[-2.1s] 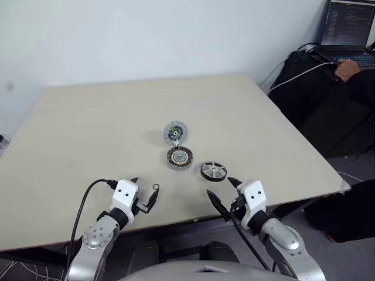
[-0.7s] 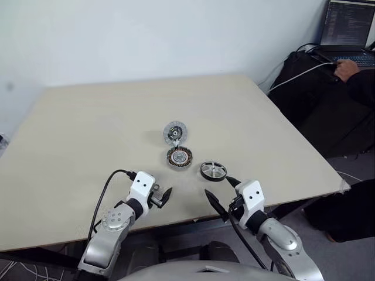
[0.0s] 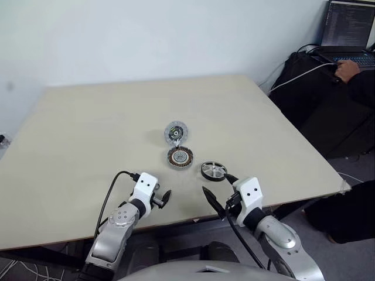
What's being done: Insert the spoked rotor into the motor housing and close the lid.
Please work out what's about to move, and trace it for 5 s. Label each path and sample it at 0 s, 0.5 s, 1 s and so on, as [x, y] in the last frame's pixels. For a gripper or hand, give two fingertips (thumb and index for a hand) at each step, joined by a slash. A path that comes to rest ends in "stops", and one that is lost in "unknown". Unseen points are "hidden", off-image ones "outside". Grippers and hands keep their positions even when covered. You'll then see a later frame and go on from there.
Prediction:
small metal ring: [156, 187] hidden hidden hidden hidden hidden hidden [180, 156] stops
left gripper: [149, 181]/[171, 190] [154, 183]/[165, 186] [160, 175]/[166, 177] [171, 159]/[177, 160] [180, 154]/[185, 156] [180, 154]/[186, 156] [177, 153]/[186, 154] [171, 150]/[175, 151] [154, 166]/[158, 167] [148, 177]/[151, 177] [157, 180]/[160, 181]
right gripper: [202, 186]/[223, 174] [204, 186]/[225, 174] [206, 191]/[227, 179] [207, 193]/[226, 181] [206, 191]/[226, 180] [205, 190]/[226, 179] [205, 188]/[226, 177] [201, 180]/[220, 170] [192, 165]/[202, 159] [184, 155]/[188, 152] [178, 155]/[182, 153]

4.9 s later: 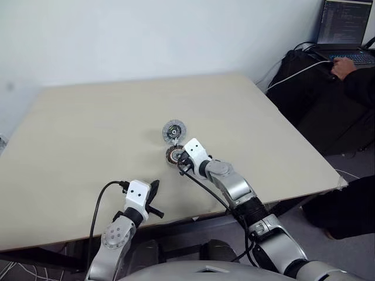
spoked rotor: hidden hidden hidden hidden hidden [214, 170] [214, 170] [214, 170] [214, 170] [210, 164] [202, 150]
left gripper: [156, 180]/[159, 180] [160, 181]/[163, 182] [162, 182]/[165, 182] [163, 180]/[166, 181] [163, 181]/[166, 181] [166, 179]/[169, 180] [164, 180]/[167, 181] [161, 185]/[164, 186] [161, 186]/[164, 186] [163, 178]/[166, 179] [163, 177]/[166, 178]
right gripper: [179, 156]/[183, 153] [175, 155]/[179, 152] [176, 155]/[179, 152] [175, 155]/[179, 152] [177, 156]/[180, 153] [220, 167]/[230, 163] [224, 173]/[224, 167] [218, 177]/[215, 170] [218, 174]/[216, 168] [219, 168]/[217, 165] [212, 155]/[211, 151]
human hand: [332, 71]/[335, 59] [332, 70]/[335, 58] [332, 69]/[335, 57] [333, 68]/[336, 56] [335, 68]/[337, 56] [356, 47]/[362, 32] outside outside outside outside outside

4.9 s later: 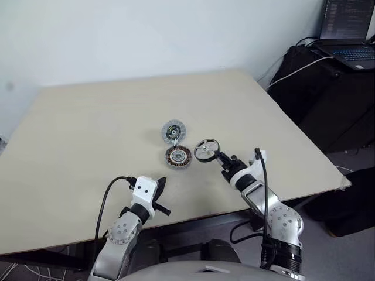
spoked rotor: [207, 150] [184, 148] [174, 144] [178, 149] [178, 154] stops
right gripper: [217, 156]/[215, 152] [194, 152]/[193, 148] [184, 148]/[183, 143] [187, 152]/[186, 148] [186, 155]/[185, 149] [188, 152]/[185, 144] [182, 155]/[185, 148] [176, 157]/[180, 152] [179, 159]/[182, 152] [178, 165]/[182, 150] [179, 166]/[181, 149]
human hand: outside outside outside outside [339, 62]/[341, 54] [338, 60]/[335, 56] [337, 60]/[332, 57] [335, 59]/[330, 57] [334, 60]/[328, 58] stops

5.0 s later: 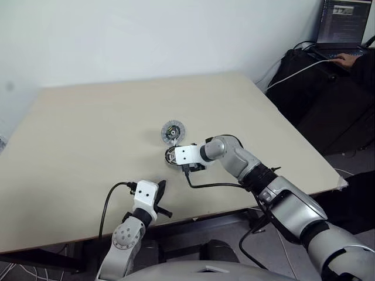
spoked rotor: [177, 156] [177, 156] [177, 156] [180, 155] [192, 171] [187, 168] [180, 165] stops
motor housing with copper coils: [178, 158] [178, 158] [178, 158] [180, 157] [191, 173] [185, 169] [180, 166] stops
round grey motor lid: [173, 133] [173, 133] [173, 133] [185, 131] [202, 147] [205, 150] [199, 148] stops
right gripper: [179, 166]/[181, 149] [179, 167]/[179, 149] [178, 168]/[178, 148] [181, 167]/[182, 145] [192, 183]/[195, 161] [183, 179]/[192, 159] [175, 177]/[186, 156] [179, 176]/[185, 156] [182, 175]/[184, 156] stops
human hand: [335, 63]/[329, 60] [325, 62]/[329, 55] outside outside outside outside outside outside outside outside outside

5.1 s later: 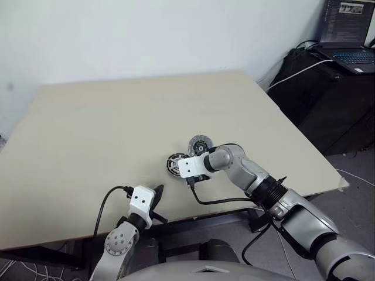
spoked rotor: [179, 164] [182, 167] [187, 169] [181, 175] [177, 178] stops
motor housing with copper coils: [179, 166] [182, 168] [186, 171] [180, 177] [176, 180] stops
round grey motor lid: [200, 147] hidden hidden hidden [204, 174] [204, 174] [203, 174] [197, 174] [180, 174] [176, 177] [177, 178]
right gripper: [184, 177]/[185, 156] [186, 179]/[186, 158] [190, 181]/[190, 159] [180, 189]/[184, 165] [182, 192]/[188, 167] [214, 192]/[223, 171] [224, 188]/[230, 175] [203, 173]/[204, 170] [183, 170]/[185, 167] [174, 169]/[176, 166] [177, 167]/[180, 164]

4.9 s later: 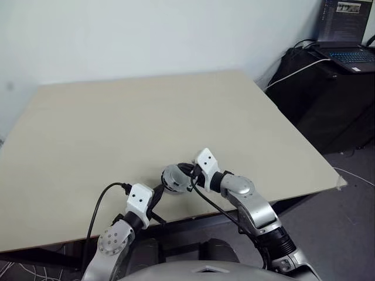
left gripper: [162, 184]/[165, 185] [159, 202]/[162, 203] [161, 201]/[164, 202] [163, 199]/[166, 200] stops
right gripper: [177, 166]/[180, 163] [178, 171]/[182, 166] [174, 177]/[181, 166] [171, 182]/[181, 166] stops

